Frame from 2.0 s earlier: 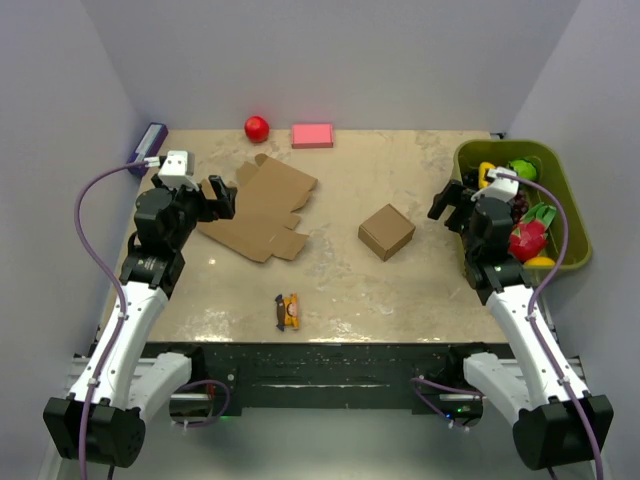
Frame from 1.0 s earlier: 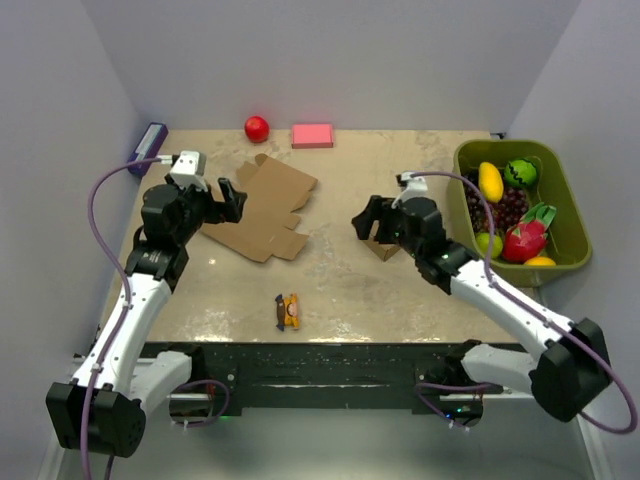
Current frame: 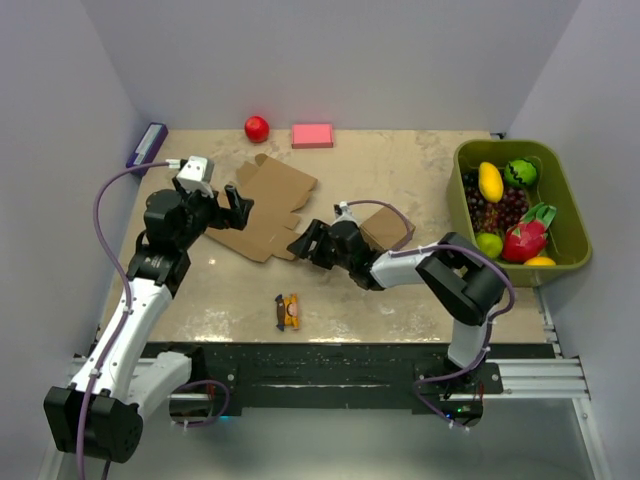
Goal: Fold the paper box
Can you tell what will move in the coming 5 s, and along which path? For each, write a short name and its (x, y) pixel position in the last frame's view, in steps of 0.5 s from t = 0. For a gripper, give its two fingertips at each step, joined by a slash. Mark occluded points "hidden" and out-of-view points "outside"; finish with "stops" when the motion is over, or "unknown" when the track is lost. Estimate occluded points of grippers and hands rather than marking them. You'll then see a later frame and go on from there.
flat brown cardboard box blank: (258, 208) (252, 210) (249, 178) (256, 146) (269, 191) (259, 252) (256, 254) (254, 257) (250, 259) (245, 256) (236, 241)
robot's left gripper: (219, 193)/(252, 200) (221, 193)/(254, 201) (234, 192)/(264, 205) (254, 126)/(279, 155) (302, 168)/(312, 206) (311, 198)/(316, 230) (315, 210)/(316, 239) (323, 225)/(321, 239) (323, 231)/(323, 231) (282, 183)/(282, 183) (257, 158)/(257, 158)
robot's right gripper: (288, 248)/(305, 254) (288, 250)/(294, 252) (283, 219)/(283, 219) (313, 169)/(313, 169) (335, 216)/(336, 216) (327, 248)/(327, 248) (324, 247)/(324, 246) (325, 249)/(325, 249) (320, 247)/(331, 226) (324, 226)/(350, 202) (318, 234)/(344, 212)

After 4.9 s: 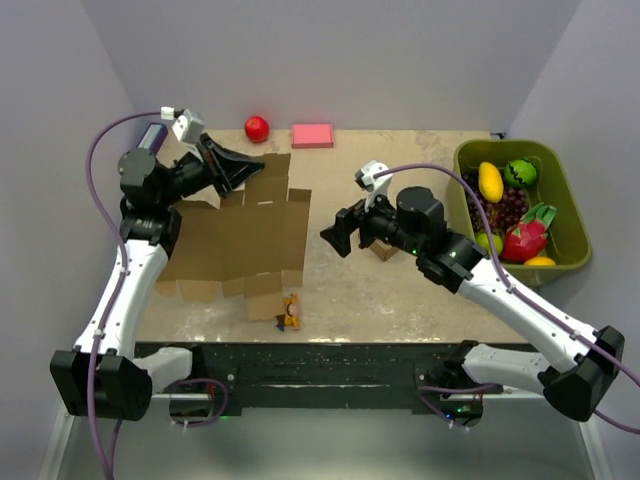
flat brown cardboard box blank: (235, 240) (238, 243) (240, 245) (255, 228) (274, 220) (279, 247) (279, 250) (285, 242) (299, 224) (310, 229) (318, 240)
robot's left gripper: (263, 162)/(263, 162) (252, 159)/(252, 159) (248, 160)/(248, 160) (216, 144)/(242, 156) (255, 152)/(280, 185) (283, 172)/(301, 204) (297, 189)/(302, 197) (292, 184)/(292, 184) (278, 164)/(278, 164) (294, 184)/(294, 184) (299, 192)/(299, 192)
robot's right gripper: (321, 232)/(348, 209) (299, 231)/(320, 208) (292, 230)/(294, 227) (302, 214)/(303, 214) (309, 210)/(309, 210) (311, 220)/(311, 220) (311, 221)/(311, 221) (311, 210)/(332, 190) (334, 181)/(365, 174) (328, 189)/(351, 201) (328, 191)/(342, 214)

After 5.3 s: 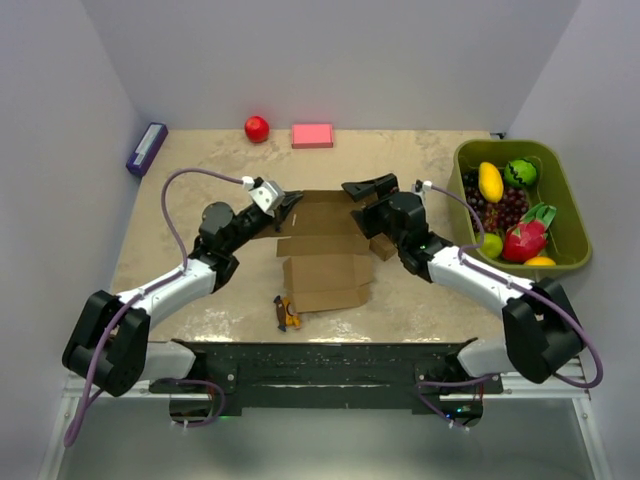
flat brown cardboard box blank: (324, 247) (332, 256) (334, 250) (338, 239) (338, 241) (338, 242) (342, 242) (345, 245) (346, 243) (347, 239) (347, 223)
small closed brown cardboard box: (386, 232) (392, 235) (393, 235) hidden (402, 217) (403, 217) (407, 217) (409, 216) (408, 217) (410, 217) (413, 206)
robot's left gripper: (302, 193)/(302, 193) (312, 203)/(312, 203) (312, 203)/(315, 207) (296, 192)/(316, 208) (264, 241)/(289, 248) (263, 243)/(286, 249) (291, 242)/(291, 242) (294, 237)/(294, 237) stops
robot's right gripper: (344, 185)/(352, 211) (345, 190)/(352, 212) (341, 200)/(342, 203) (341, 202)/(341, 202) (335, 209)/(335, 209) (337, 210)/(338, 211) (339, 204)/(344, 211) (312, 208)/(334, 217) (301, 225)/(325, 230) (317, 226)/(333, 227) (323, 218)/(339, 217)

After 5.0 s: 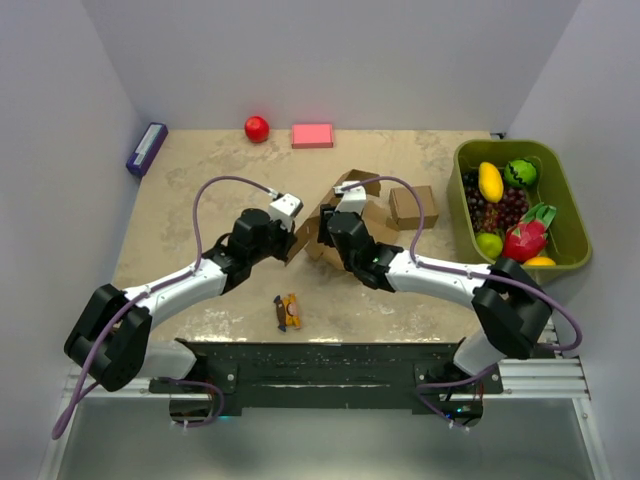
flat brown cardboard box blank: (348, 224) (325, 208) (305, 205) (319, 214) (335, 223) (341, 226) (345, 235) (350, 255) (348, 261) stops
robot's left gripper: (296, 237)/(296, 237) (300, 239)/(300, 239) (293, 235)/(293, 235) (293, 231)/(293, 231) (299, 243)/(299, 243) (300, 245)/(300, 245) (300, 245)/(300, 245) (288, 243)/(288, 243) (285, 247)/(285, 247) stops
robot's right gripper: (322, 219)/(339, 218) (322, 207)/(339, 205) (313, 213)/(339, 207) (313, 241)/(336, 227) (316, 270)/(335, 253) (318, 271)/(334, 256) (323, 264)/(326, 261) (309, 274)/(311, 273) (308, 275)/(321, 267) (310, 268)/(328, 260) (320, 286)/(326, 283)

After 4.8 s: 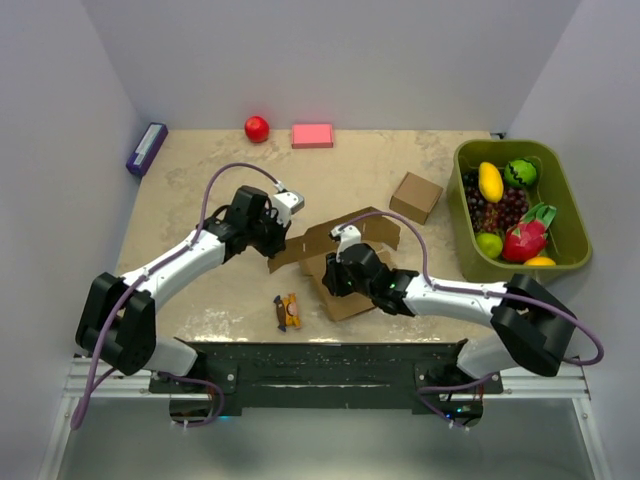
robot's right gripper: (322, 280)/(328, 278) (314, 295)/(320, 293) (307, 297)/(313, 294) (302, 296)/(318, 291) (292, 270)/(315, 266) (293, 274)/(314, 270) (301, 269)/(316, 269) (313, 267)/(327, 268) (313, 261)/(337, 264) (326, 221)/(350, 233) (327, 217)/(349, 232)

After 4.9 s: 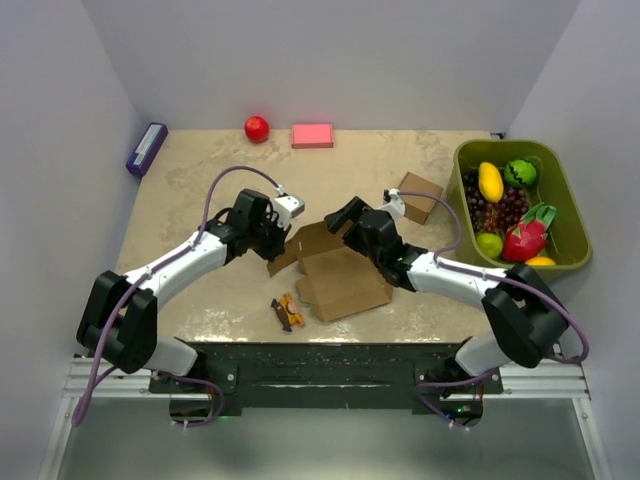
robot's left gripper: (283, 251)/(283, 251) (283, 251)/(283, 251) (282, 251)/(282, 251) (282, 251)/(282, 251) (284, 251)/(285, 252) (290, 245)/(300, 255) (292, 251)/(301, 261) (294, 250)/(305, 260) (295, 244)/(310, 256) (243, 252)/(270, 254) (262, 265)/(284, 268)
robot's right gripper: (327, 217)/(348, 232) (327, 213)/(347, 227) (330, 219)/(341, 227) (333, 227)/(343, 235) (335, 227)/(340, 230) (336, 228)/(339, 231) (337, 230)/(339, 232) (336, 230)/(339, 232) (338, 231)/(338, 231) stops

